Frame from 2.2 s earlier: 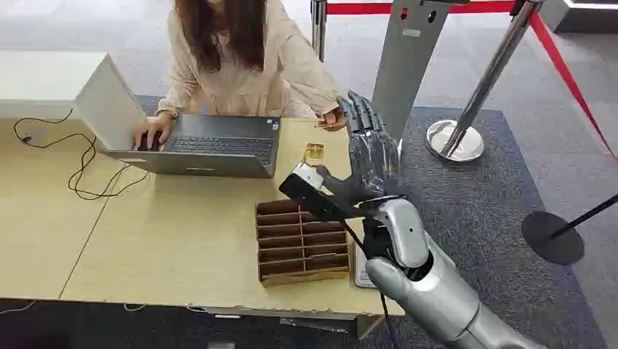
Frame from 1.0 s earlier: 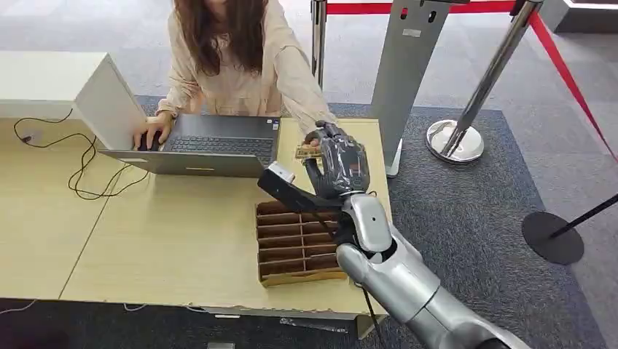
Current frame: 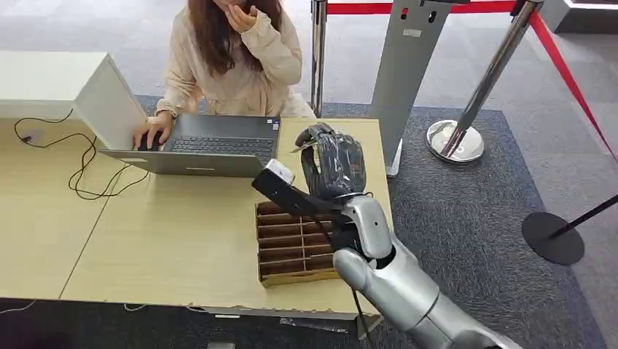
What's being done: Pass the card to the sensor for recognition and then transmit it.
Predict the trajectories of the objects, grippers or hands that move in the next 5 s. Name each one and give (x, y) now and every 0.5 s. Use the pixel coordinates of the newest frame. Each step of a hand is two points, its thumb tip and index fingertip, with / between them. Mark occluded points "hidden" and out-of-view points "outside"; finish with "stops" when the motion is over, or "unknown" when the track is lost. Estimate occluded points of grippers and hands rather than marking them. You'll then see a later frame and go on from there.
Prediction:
gold printed card: (307, 147) (335, 171) (360, 201) (379, 228) (377, 241) (372, 251) (368, 262) (365, 271) (366, 274) (366, 278) (367, 281)
robot hand: (306, 149)/(297, 143) (335, 182)/(331, 166) (359, 212)/(356, 196) (377, 238)/(374, 223) (376, 250)/(372, 235) (373, 259)/(369, 245) (370, 269)/(365, 256) (368, 276)/(362, 265) (369, 279)/(363, 269) (369, 283)/(363, 272) (370, 285)/(364, 275)

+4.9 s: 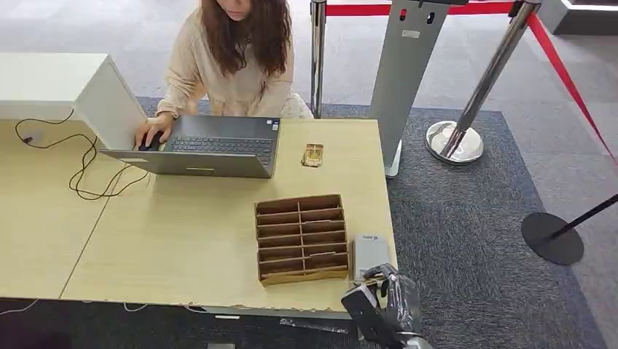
gold printed card: (367, 281) (367, 280) (366, 277) (389, 228) (406, 181) (384, 140) (342, 121) (320, 139) (313, 148) (308, 152) (303, 151)
robot hand: (370, 285)/(364, 275) (370, 285)/(364, 275) (369, 282)/(363, 271) (391, 236)/(384, 221) (407, 194)/(398, 174) (386, 150)/(376, 133) (348, 125)/(339, 115) (324, 141)/(317, 133) (306, 159)/(309, 125) (301, 196)/(320, 126) (322, 231)/(345, 161)
human hand on the right: outside outside outside outside (282, 81)/(280, 89) (314, 117)/(319, 125) (327, 118)/(333, 127) (308, 135)/(314, 143) (312, 142)/(316, 150) outside (271, 21)/(269, 27)

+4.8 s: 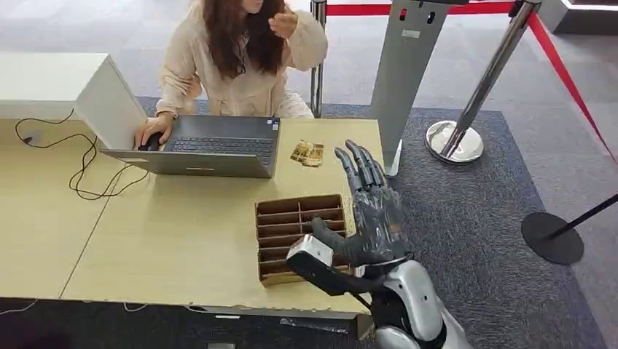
robot hand: (315, 222)/(337, 150) (333, 245)/(358, 177) (331, 247)/(333, 217) (326, 255)/(325, 225) (321, 256)/(320, 237) (316, 255)/(314, 241) (309, 257)/(307, 244) stops

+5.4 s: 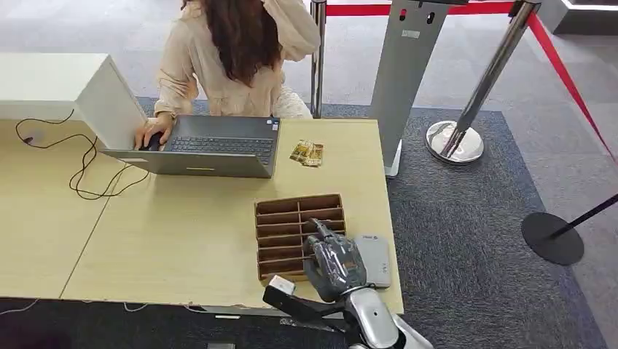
robot hand: (308, 260)/(307, 247) (306, 268)/(305, 232) (306, 267)/(304, 236) (306, 265)/(304, 243) (308, 264)/(307, 245) (310, 264)/(308, 250) (315, 261)/(314, 244) (318, 257)/(316, 241) (320, 254)/(317, 239) (321, 252)/(318, 236) (323, 246)/(320, 227)

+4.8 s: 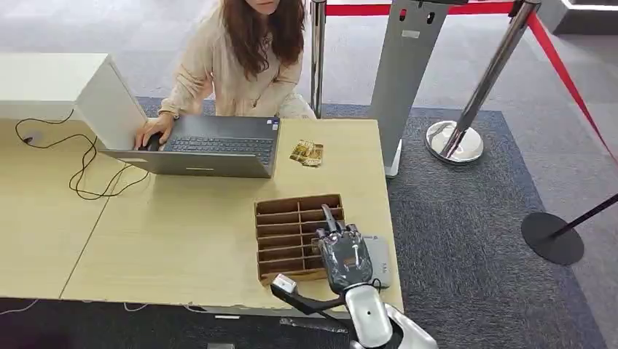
robot hand: (323, 249)/(320, 232) (323, 241)/(320, 220) (322, 233)/(316, 203) (320, 224)/(312, 186) (318, 216)/(308, 169) (318, 214)/(308, 167) (318, 213)/(307, 166) (320, 207)/(308, 160) (322, 202)/(310, 155) (323, 205)/(313, 159) (325, 213)/(314, 171)
human hand on the right: outside outside outside outside (298, 197)/(311, 214) outside outside outside (330, 255)/(339, 263) (345, 197)/(354, 208) (335, 129)/(342, 135)

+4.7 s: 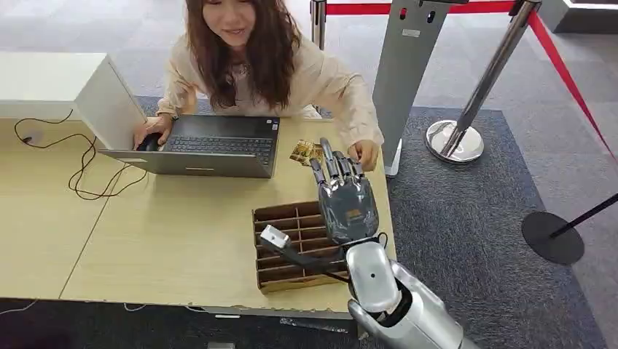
robot hand: (323, 206)/(314, 161) (325, 217)/(315, 177) (319, 221)/(308, 188) (312, 226)/(302, 198) (308, 229)/(299, 205) (309, 229)/(300, 206) (310, 230)/(301, 207) (310, 230)/(302, 210) stops
human hand on the right: (353, 154)/(362, 166) (323, 112)/(329, 114) outside outside outside outside outside outside outside outside outside

